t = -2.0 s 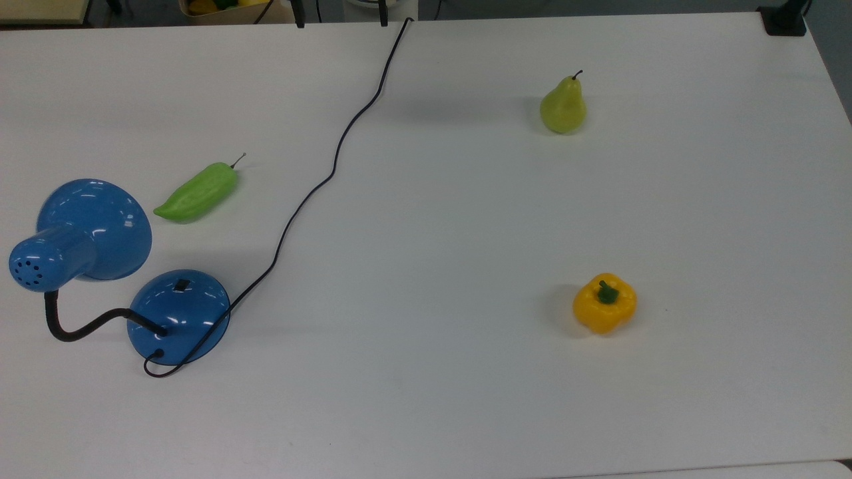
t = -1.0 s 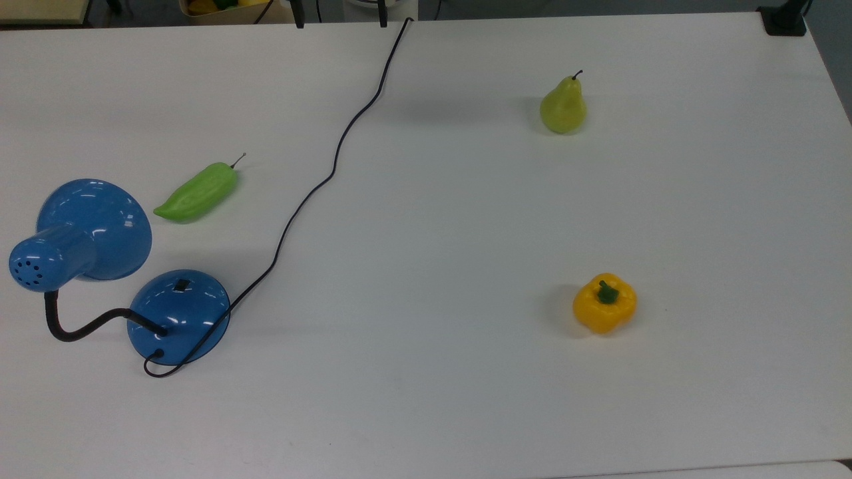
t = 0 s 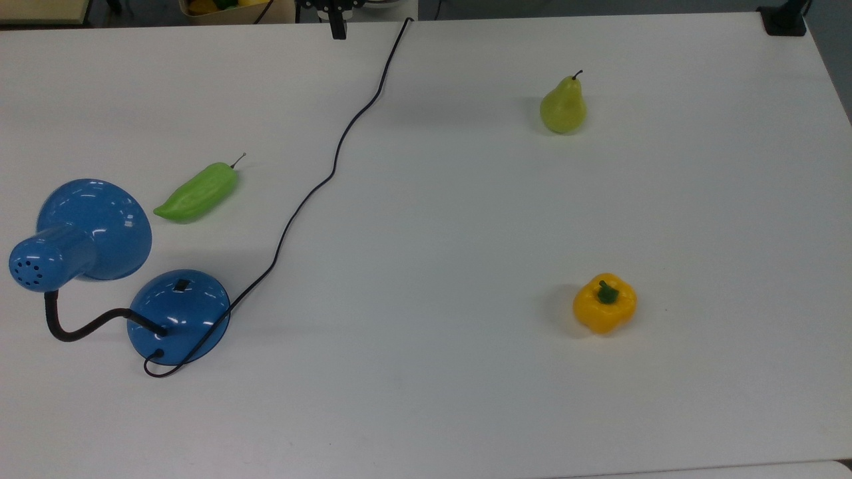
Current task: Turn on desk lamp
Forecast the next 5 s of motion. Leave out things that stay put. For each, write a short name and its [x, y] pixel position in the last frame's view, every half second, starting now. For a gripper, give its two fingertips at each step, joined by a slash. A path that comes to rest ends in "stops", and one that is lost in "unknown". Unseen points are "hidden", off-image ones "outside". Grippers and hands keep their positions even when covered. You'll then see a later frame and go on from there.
gripper: [336, 33]/[337, 33] [325, 40]/[325, 40] [261, 90]/[261, 90] [207, 164]/[208, 164] [176, 228]/[177, 228] [164, 259]/[164, 259] [162, 276]/[162, 276] [163, 280]/[164, 280] [175, 284]/[175, 284] stops

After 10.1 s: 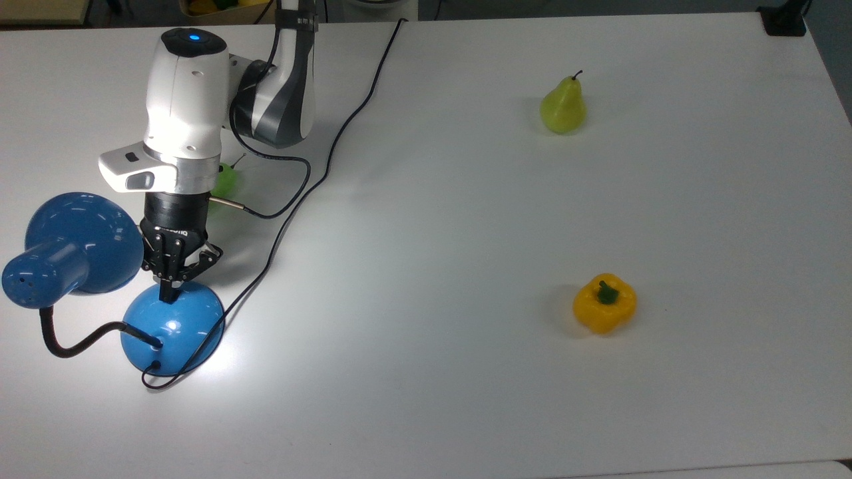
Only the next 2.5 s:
gripper: [168, 299]/[168, 299] [169, 290]/[169, 290] [176, 229]/[204, 236] [208, 126]/[273, 137] outside/[319, 6] outside

